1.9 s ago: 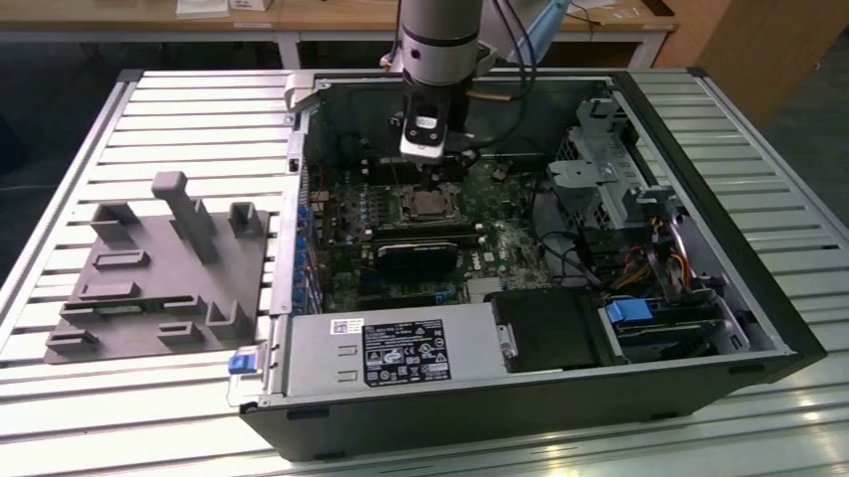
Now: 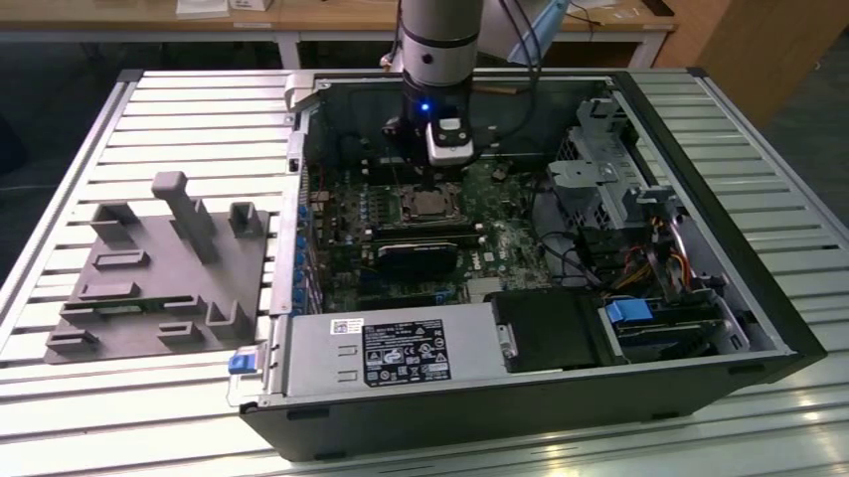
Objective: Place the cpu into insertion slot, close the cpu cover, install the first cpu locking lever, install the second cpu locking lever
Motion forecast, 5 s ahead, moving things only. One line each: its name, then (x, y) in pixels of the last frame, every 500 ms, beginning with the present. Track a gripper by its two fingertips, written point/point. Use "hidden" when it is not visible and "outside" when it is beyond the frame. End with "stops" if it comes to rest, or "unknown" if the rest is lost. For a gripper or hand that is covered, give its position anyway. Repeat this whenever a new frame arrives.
gripper: (429, 192)/(429, 192) (429, 192)/(429, 192) (428, 192)/(428, 192) (428, 193)/(428, 193) (429, 194)/(429, 194) (429, 195)/(429, 195) (428, 196)/(428, 196) (424, 197)/(424, 197) (422, 200)/(422, 200) (418, 202)/(418, 202) (415, 204)/(415, 204)

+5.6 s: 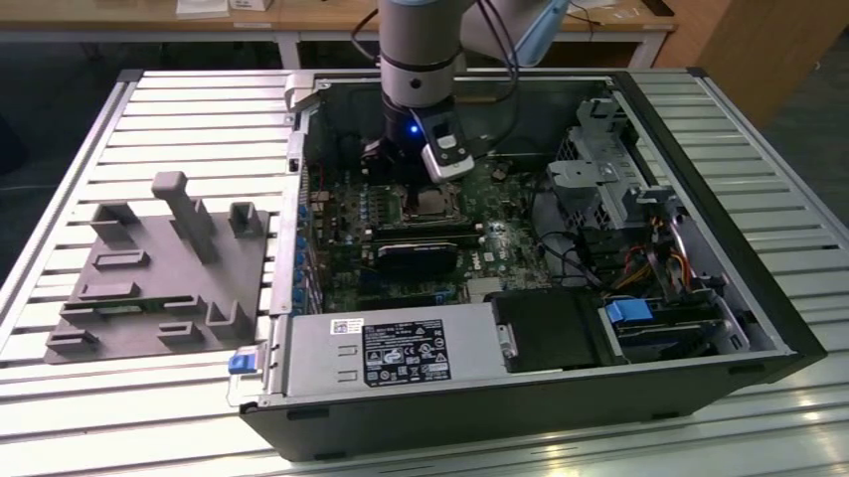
gripper: (413, 207)/(413, 207) (410, 209)/(410, 209) (410, 209)/(410, 209) (410, 209)/(410, 209) (410, 209)/(410, 209) (412, 209)/(412, 209) (412, 208)/(412, 208) (412, 206)/(412, 206) (420, 206)/(420, 206) (429, 205)/(429, 205) (430, 204)/(430, 204)

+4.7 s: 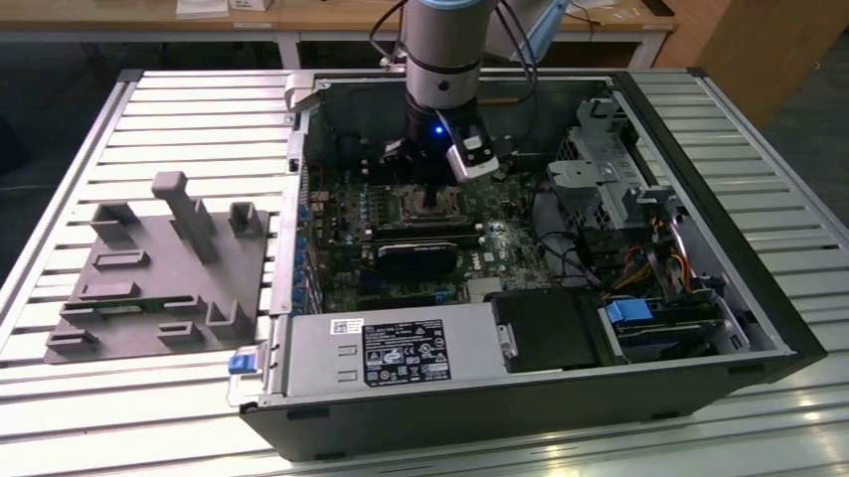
gripper: (430, 205)/(430, 205) (430, 202)/(430, 202) (431, 196)/(431, 196) (431, 192)/(431, 192) (431, 192)/(431, 192) (431, 192)/(431, 192) (431, 192)/(431, 192) (425, 192)/(425, 192) (414, 192)/(414, 192) (404, 193)/(404, 193) (395, 193)/(395, 193)

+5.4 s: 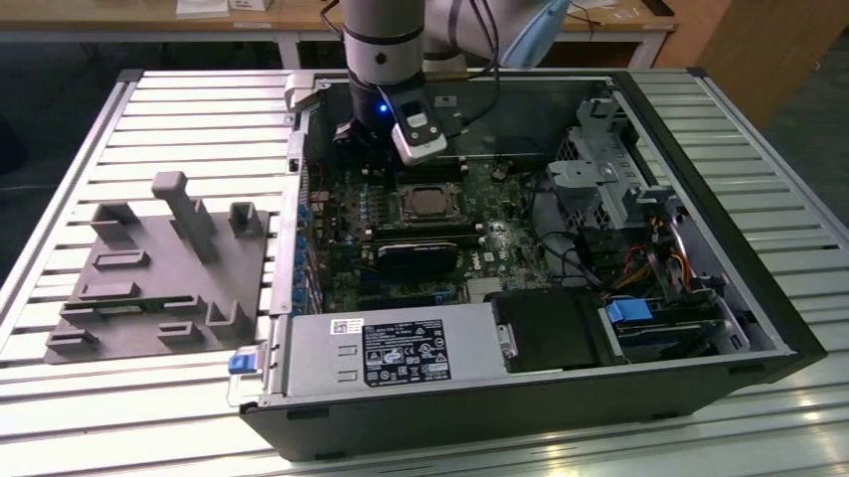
thin metal CPU locking lever: (383, 186) (387, 182) (390, 178) (393, 175) (394, 174) (394, 174) (394, 174) (395, 173) (399, 171) (411, 174) (422, 176)
gripper: (392, 192)/(392, 192) (392, 187)/(392, 187) (392, 183)/(392, 183) (387, 179)/(387, 179) (384, 173)/(384, 173) (381, 168)/(381, 168) (381, 164)/(380, 164) (382, 164)/(382, 164) (390, 163)/(389, 163) (402, 163)/(402, 163) (413, 163)/(413, 163)

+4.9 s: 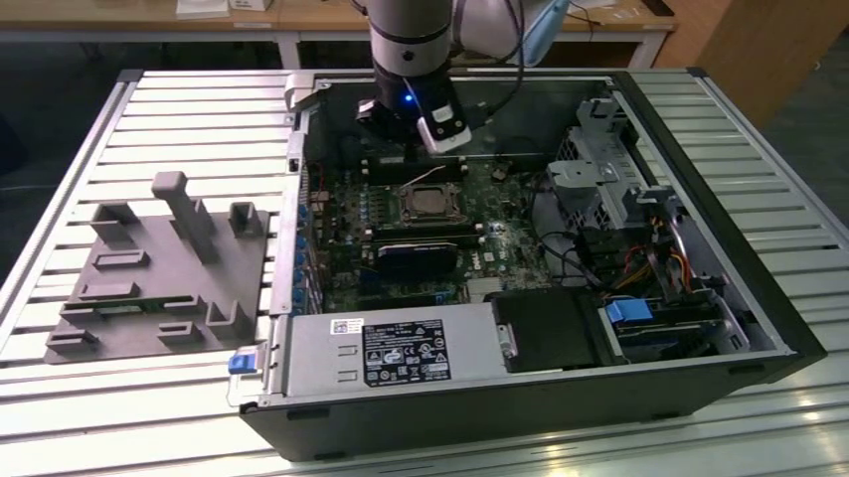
gripper: (411, 163)/(411, 163) (422, 162)/(422, 162) (424, 162)/(424, 162) (425, 163)/(425, 163) (428, 164)/(428, 164) (426, 165)/(426, 165) (425, 168)/(425, 168) stops

